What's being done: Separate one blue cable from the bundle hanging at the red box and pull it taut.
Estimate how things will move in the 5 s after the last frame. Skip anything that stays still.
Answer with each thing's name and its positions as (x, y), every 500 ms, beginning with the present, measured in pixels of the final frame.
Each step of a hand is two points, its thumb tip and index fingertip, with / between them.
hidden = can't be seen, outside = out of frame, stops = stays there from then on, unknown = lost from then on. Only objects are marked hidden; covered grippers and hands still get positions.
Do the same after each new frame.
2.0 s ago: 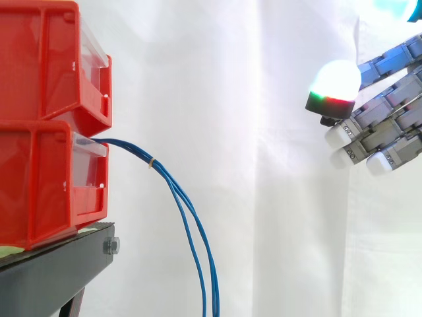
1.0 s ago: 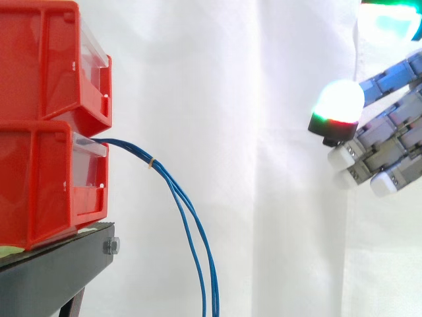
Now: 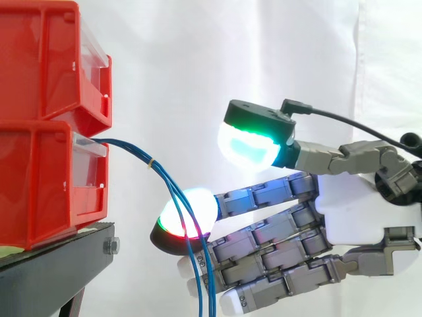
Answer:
blue cable: (175, 199) (175, 199) (175, 199) (186, 197) (192, 195) (193, 195) (195, 194) (198, 193) (201, 192) (198, 195) (194, 198)
banded blue cable: (184, 197) (185, 196) (185, 196) (196, 191) (202, 189) (204, 189) (206, 189) (208, 188) (209, 188) (212, 187) (216, 185)
banded blue cable: (181, 197) (182, 197) (182, 197) (193, 193) (199, 191) (199, 191) (199, 192) (202, 191) (204, 190) stops
small yellow band: (151, 162) (151, 162) (151, 162) (159, 158) (164, 155) (166, 156) (168, 156) (172, 156) (175, 157) (180, 158) (186, 155)
five-fingered robot hand: (229, 153)/(173, 207) (199, 161)/(139, 218) (187, 143)/(129, 198) (179, 148)/(136, 182) (176, 153)/(142, 176) (176, 154)/(144, 176) (176, 155)/(146, 175) (177, 143)/(149, 173) (177, 141)/(151, 173) (180, 159)/(153, 172) (184, 166)/(156, 170)

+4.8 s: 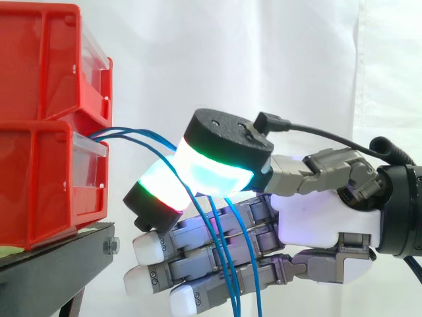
blue cable: (193, 199) (195, 198) (198, 197) (197, 196) (196, 198) (195, 203) (186, 205) (175, 205) (177, 207) (174, 208) (171, 209)
banded blue cable: (216, 186) (218, 185) (220, 184) (218, 184) (220, 182) (231, 178) (229, 179) (222, 182) (224, 182) (224, 184) (224, 186)
banded blue cable: (206, 190) (208, 189) (210, 188) (210, 188) (213, 187) (222, 182) (221, 182) (215, 185) (216, 184) (218, 186) (219, 187)
small yellow band: (187, 155) (186, 155) (185, 155) (185, 158) (188, 159) (194, 154) (197, 156) (198, 160) (198, 161) (202, 165) (207, 170)
five-fingered robot hand: (185, 172)/(156, 170) (181, 157)/(157, 169) (177, 142)/(159, 167) (184, 132)/(163, 170) (188, 129)/(167, 170) (188, 136)/(174, 166) (192, 153)/(176, 168) (196, 166)/(175, 173) (193, 140)/(176, 173) (199, 158)/(179, 176) (205, 175)/(182, 180)

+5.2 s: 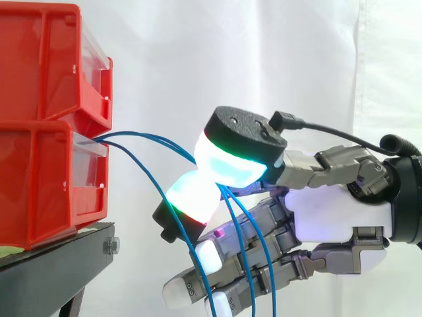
blue cable: (171, 209) (169, 209) (167, 211) (167, 211) (164, 211) (163, 211) (161, 212) (163, 214) (164, 214) stops
banded blue cable: (223, 186) (220, 187) (220, 190) (222, 192) (218, 192) (218, 193) (217, 192) (220, 194) (217, 193) (220, 191) (241, 175)
banded blue cable: (220, 188) (216, 189) (216, 190) (216, 191) (214, 192) (213, 193) (213, 192) (218, 196) (216, 194) (218, 192) (238, 175)
small yellow band: (207, 172) (207, 176) (208, 183) (210, 186) (210, 186) (208, 189) (206, 185) (207, 184) (207, 184) (209, 184) (225, 164)
five-fingered robot hand: (202, 163)/(183, 182) (194, 156)/(185, 186) (195, 164)/(183, 188) (197, 168)/(187, 190) (198, 166)/(186, 192) (197, 170)/(183, 191) (199, 173)/(181, 188) (203, 174)/(181, 187) (203, 164)/(181, 190) (200, 167)/(186, 187) (219, 150)/(202, 168)

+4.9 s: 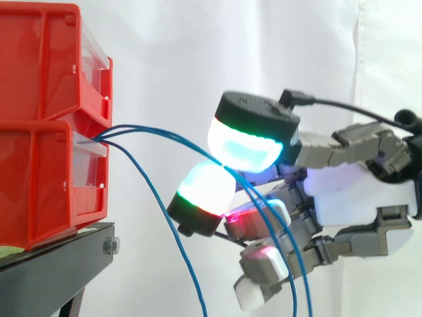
banded blue cable: (239, 177) (249, 165) (250, 166) (250, 163) (249, 161) (247, 163) (244, 166) (242, 167) (241, 168) (243, 166) (245, 164)
banded blue cable: (236, 178) (243, 165) (244, 165) (243, 163) (243, 161) (242, 164) (241, 168) (240, 168) (238, 168) (240, 167) (243, 166)
small yellow band: (222, 166) (235, 158) (235, 157) (234, 154) (234, 151) (230, 152) (226, 155) (224, 156) (223, 156) (226, 154) (229, 152)
five-fingered robot hand: (218, 151)/(199, 170) (224, 143)/(213, 162) (226, 143)/(213, 160) (225, 138)/(213, 159) (225, 132)/(213, 157) (226, 138)/(210, 158) (227, 147)/(206, 159) (224, 148)/(203, 160) (221, 147)/(201, 161) (224, 147)/(205, 160) (228, 147)/(210, 158)

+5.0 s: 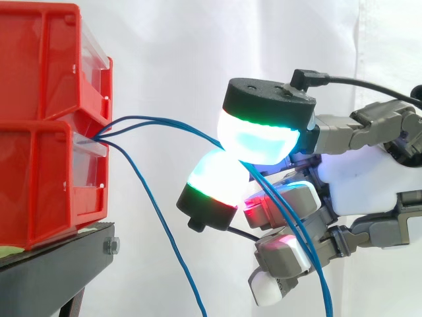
blue cable: (159, 214) (158, 214) (156, 214) (155, 214) (155, 214) (155, 214) (154, 215) (155, 214) (152, 215) (150, 215) (148, 215)
banded blue cable: (245, 164) (249, 164) (253, 163) (257, 162) (259, 162) (260, 162) (261, 161) (260, 161) (261, 161) (259, 167) (258, 169)
banded blue cable: (243, 166) (246, 165) (250, 164) (254, 162) (256, 162) (256, 162) (256, 162) (256, 160) (254, 160) (255, 167) (255, 170)
small yellow band: (229, 152) (234, 152) (238, 152) (242, 153) (243, 153) (244, 154) (244, 152) (243, 150) (246, 154) (244, 159) (246, 161)
five-fingered robot hand: (228, 147)/(210, 158) (229, 144)/(214, 158) (230, 141)/(218, 159) (231, 138)/(223, 159) (228, 138)/(223, 160) (229, 138)/(224, 160) (240, 141)/(224, 158) (232, 135)/(224, 157) (232, 138)/(226, 158) (237, 136)/(228, 166) (241, 145)/(230, 168)

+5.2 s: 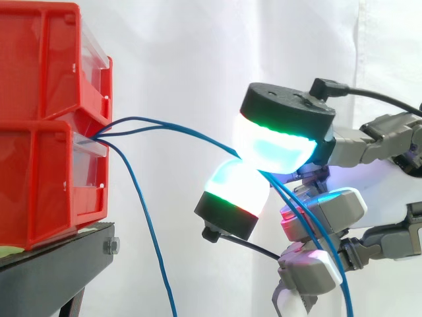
blue cable: (147, 215) (145, 215) (144, 215) (142, 215) (140, 216) (140, 216) (152, 215) (155, 214) stops
banded blue cable: (258, 169) (259, 170) (260, 172) (260, 173) (259, 168) (256, 167) (249, 174) (244, 174) (236, 176) (238, 175) (241, 175)
banded blue cable: (255, 170) (256, 171) (256, 172) (256, 173) (256, 168) (252, 168) (245, 176) (241, 175) (233, 177) stops
small yellow band: (247, 161) (249, 164) (251, 167) (253, 170) (251, 163) (239, 157) (229, 163) stops
five-fingered robot hand: (243, 152)/(231, 167) (244, 152)/(233, 168) (244, 153)/(234, 168) (245, 153)/(236, 169) (258, 164)/(234, 162) (248, 153)/(228, 162) (226, 149)/(219, 172) (227, 144)/(215, 173) (234, 154)/(211, 176) (242, 166)/(213, 175) (249, 178)/(215, 175)

